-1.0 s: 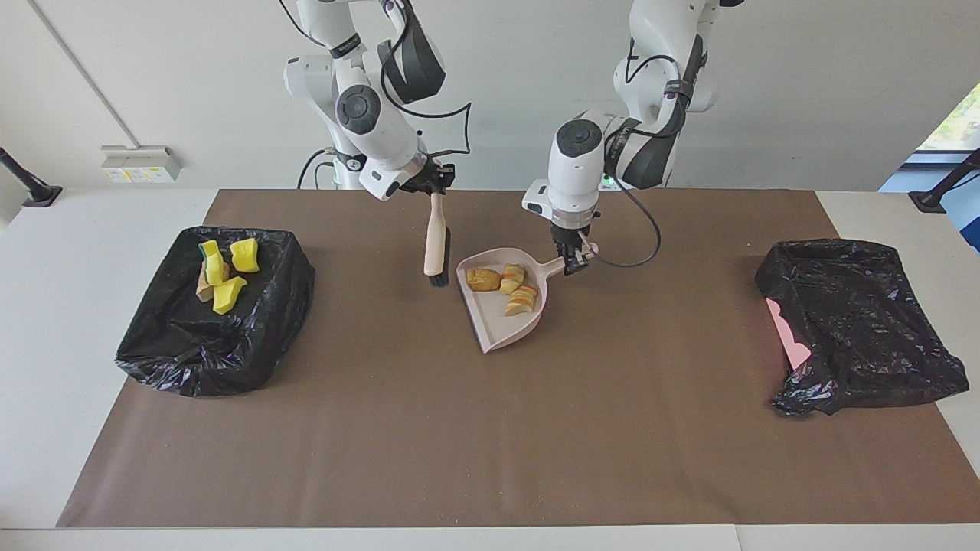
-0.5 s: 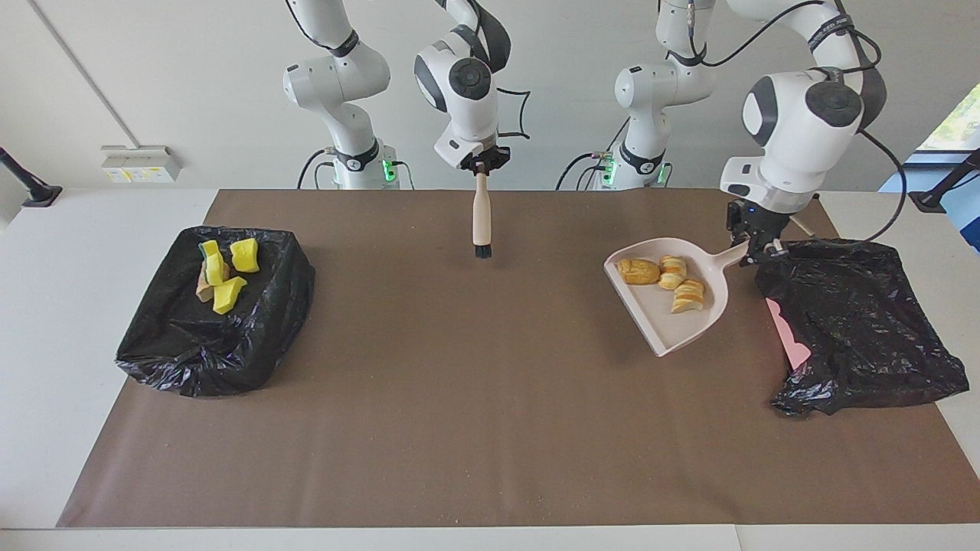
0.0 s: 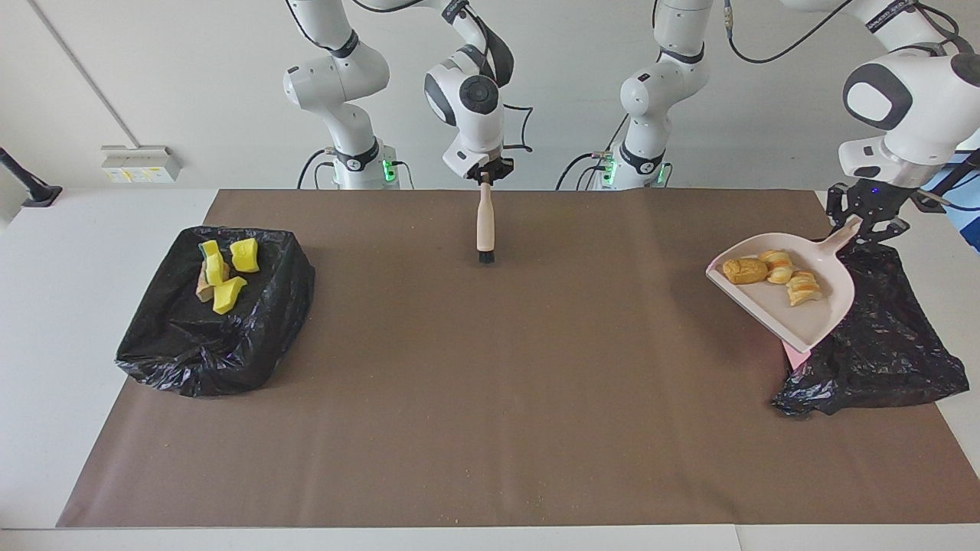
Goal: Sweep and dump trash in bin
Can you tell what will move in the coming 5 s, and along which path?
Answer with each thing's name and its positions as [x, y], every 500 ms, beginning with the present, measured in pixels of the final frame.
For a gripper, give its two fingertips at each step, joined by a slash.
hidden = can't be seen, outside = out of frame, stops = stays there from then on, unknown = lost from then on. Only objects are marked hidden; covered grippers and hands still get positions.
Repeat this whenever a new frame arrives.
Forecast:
pink dustpan: [787, 286] [869, 277] [919, 268] [921, 257] [915, 235] [816, 278] [748, 315] [644, 344] [583, 348] [538, 354] [517, 360]
oval golden bread roll: [744, 269] [817, 264] [847, 261] [834, 274] [833, 293] hidden [833, 297] stops
small croissant: [778, 266] [850, 258] [883, 253] [859, 257] [827, 265] hidden [821, 266] stops
small croissant: [804, 288] [884, 276] [920, 272] [896, 275] [861, 281] stops
robot's left gripper: [843, 234]/[858, 244] [939, 214]/[958, 222] outside outside [975, 166]/outside [853, 211]/[871, 219] [744, 256]/[761, 261] [620, 289]/[636, 290] [546, 284]/[561, 285] [515, 293]/[530, 294] [512, 296]/[528, 297]
robot's right gripper: [481, 184]/[491, 184] [488, 188]/[497, 188] [480, 188]/[490, 188] [479, 189]/[499, 189] [473, 189]/[512, 189] [453, 185]/[496, 185] [385, 183]/[432, 184] [328, 186]/[378, 185] [311, 183]/[362, 182] [274, 186]/[326, 184] [227, 183]/[283, 183]

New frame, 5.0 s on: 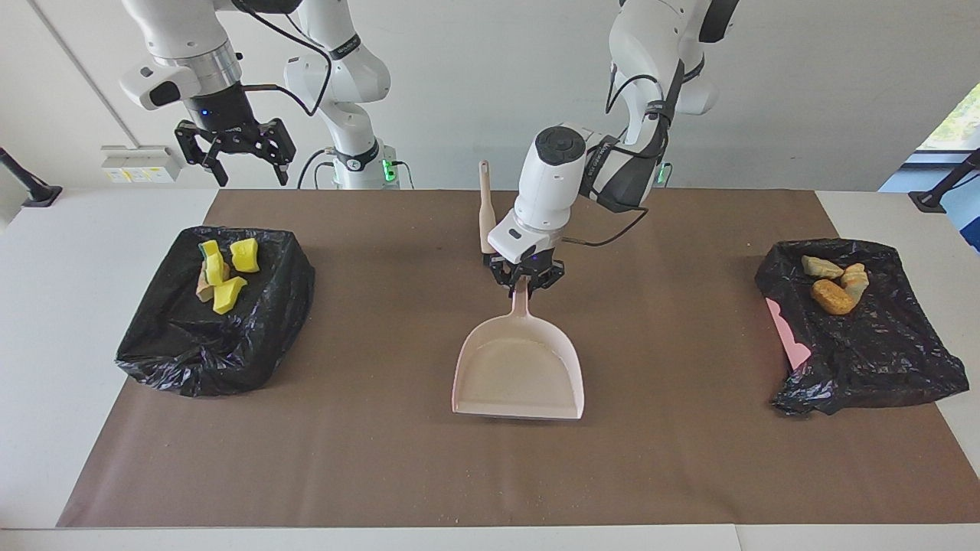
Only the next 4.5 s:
pink dustpan: [518, 360] [509, 361] [493, 360] stops
robot's left gripper: [512, 296]/[528, 297] [495, 299]/[510, 300] [490, 300]/[510, 302] [484, 295]/[523, 299] [553, 277]/[599, 279] [664, 233]/[717, 235] [747, 171]/[804, 175] [763, 169]/[819, 174] [763, 162]/[819, 166] [761, 160]/[817, 164]
robot's right gripper: [228, 183]/[284, 182] [217, 191]/[274, 191] [217, 186]/[274, 186] [219, 162]/[276, 162] stops

